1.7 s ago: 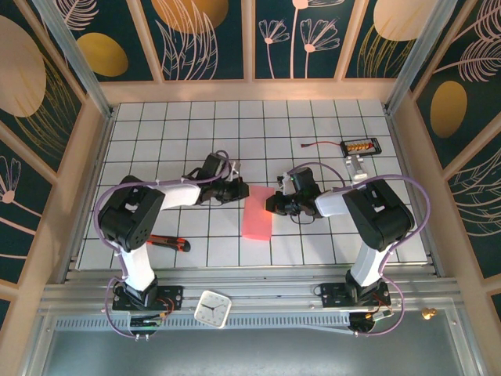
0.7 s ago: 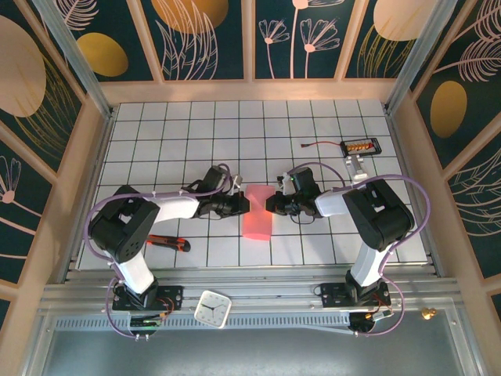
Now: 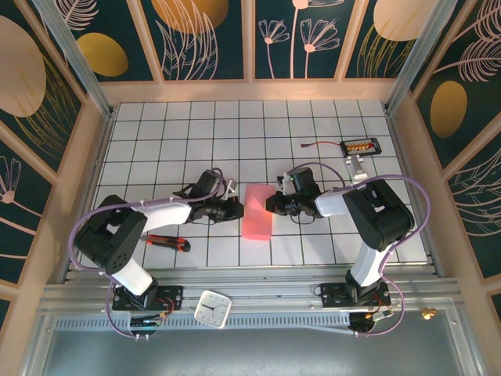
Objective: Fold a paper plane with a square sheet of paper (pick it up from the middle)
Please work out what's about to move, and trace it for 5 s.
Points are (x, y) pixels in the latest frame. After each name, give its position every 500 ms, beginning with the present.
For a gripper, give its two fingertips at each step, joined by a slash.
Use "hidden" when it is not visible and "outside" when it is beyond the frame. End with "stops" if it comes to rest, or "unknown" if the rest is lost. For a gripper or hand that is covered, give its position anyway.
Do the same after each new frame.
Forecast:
robot's right gripper: (266, 208)/(267, 208) (266, 208)/(267, 208) (268, 208)/(268, 208) (251, 198)/(251, 198) (242, 206)/(242, 206) (242, 203)/(242, 204) (243, 197)/(243, 198) (242, 194)/(242, 194) (246, 187)/(246, 187) (255, 178)/(255, 178) (266, 180)/(266, 180)

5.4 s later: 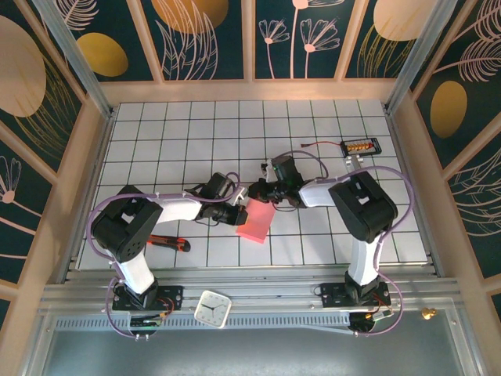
robot's left gripper: (245, 222)/(245, 222) (245, 222)/(245, 222) (244, 223)/(245, 223) (244, 222)/(245, 222) (244, 222)/(245, 222) (245, 222)/(245, 222) (245, 222)/(245, 222) (239, 222)/(246, 223) (246, 214)/(246, 214) (247, 210)/(247, 210) (243, 216)/(244, 216)
robot's right gripper: (248, 194)/(248, 194) (246, 199)/(246, 199) (250, 190)/(250, 190) (249, 188)/(249, 188) (251, 181)/(251, 182) (264, 173)/(265, 173) (251, 188)/(251, 188) stops

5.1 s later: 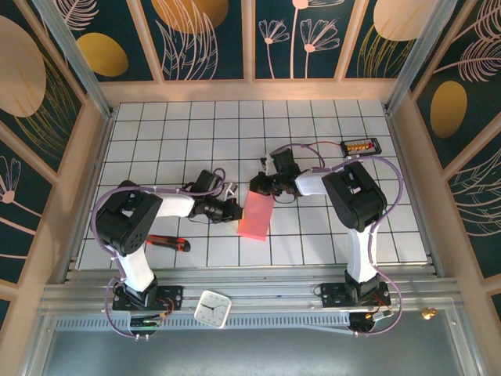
robot's left gripper: (243, 218)/(243, 218) (240, 227)/(240, 227) (238, 234)/(239, 234) (235, 241)/(236, 241) (236, 219)/(239, 218) (243, 227)/(245, 226) (246, 225)/(250, 223) (250, 219)/(250, 219) (246, 228)/(246, 228) stops
robot's right gripper: (250, 189)/(251, 189) (250, 189)/(251, 189) (250, 189)/(251, 189) (250, 188)/(251, 189) (253, 183)/(254, 184) (271, 197)/(273, 198) (266, 187)/(268, 187) (266, 215)/(272, 216) (262, 226)/(270, 229) (262, 228)/(269, 231) (259, 226)/(266, 228)

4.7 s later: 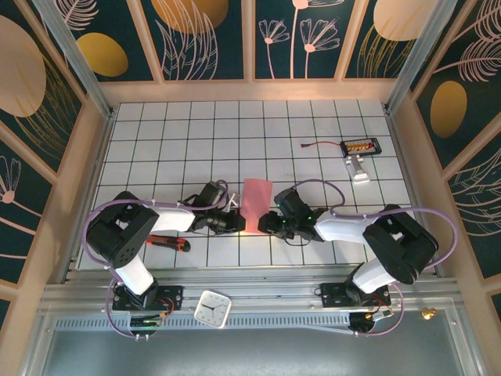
robot's left gripper: (246, 228)/(246, 228) (246, 228)/(246, 228) (246, 228)/(246, 228) (246, 228)/(246, 228) (246, 228)/(246, 228) (246, 228)/(246, 228) (246, 228)/(246, 228) (246, 228)/(246, 228) (246, 228)/(246, 228) (241, 218)/(249, 218) (243, 213)/(258, 224)
robot's right gripper: (260, 227)/(267, 230) (262, 225)/(269, 228) (262, 224)/(269, 227) (260, 225)/(266, 227) (262, 226)/(269, 228) (258, 225)/(264, 227) (257, 223)/(264, 225) (256, 216)/(263, 219) (258, 209)/(264, 211) (261, 208)/(261, 208) (262, 205)/(262, 206)

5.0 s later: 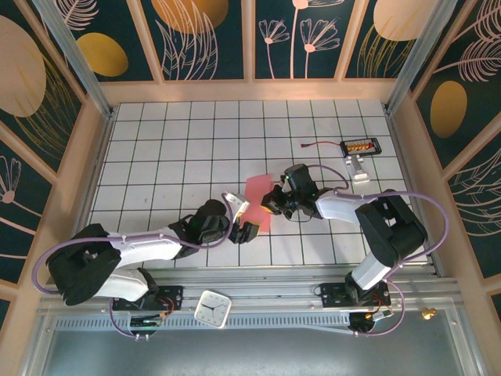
pink folded paper: (257, 204) (257, 204) (257, 204) (258, 205) (261, 210) (264, 214) stops
robot's left gripper: (243, 213)/(258, 225) (251, 213)/(265, 228) (257, 213)/(263, 220) (260, 216)/(260, 217) (267, 223)/(267, 223) (268, 222)/(269, 222) (261, 220)/(262, 220) (256, 219)/(256, 219) stops
robot's right gripper: (261, 205)/(262, 206) (261, 207)/(261, 208) (262, 207)/(262, 208) (262, 207)/(264, 209) (275, 188)/(280, 192) (267, 198)/(269, 199) stops

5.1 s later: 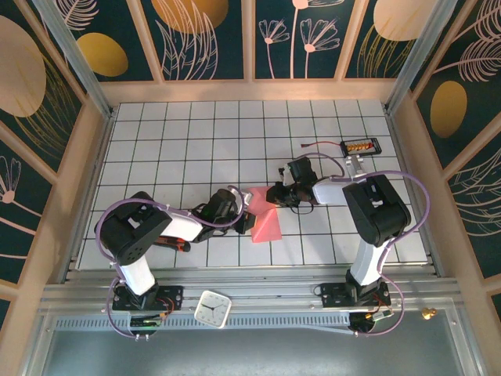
robot's right gripper: (267, 200)/(269, 201) (267, 200)/(269, 201) (267, 200)/(269, 201) (266, 200)/(269, 201) (267, 199)/(269, 200) (267, 199)/(269, 200) (267, 199)/(269, 200) (266, 198)/(269, 199) (271, 197)/(273, 197) (256, 229)/(256, 229) (255, 233)/(255, 233)

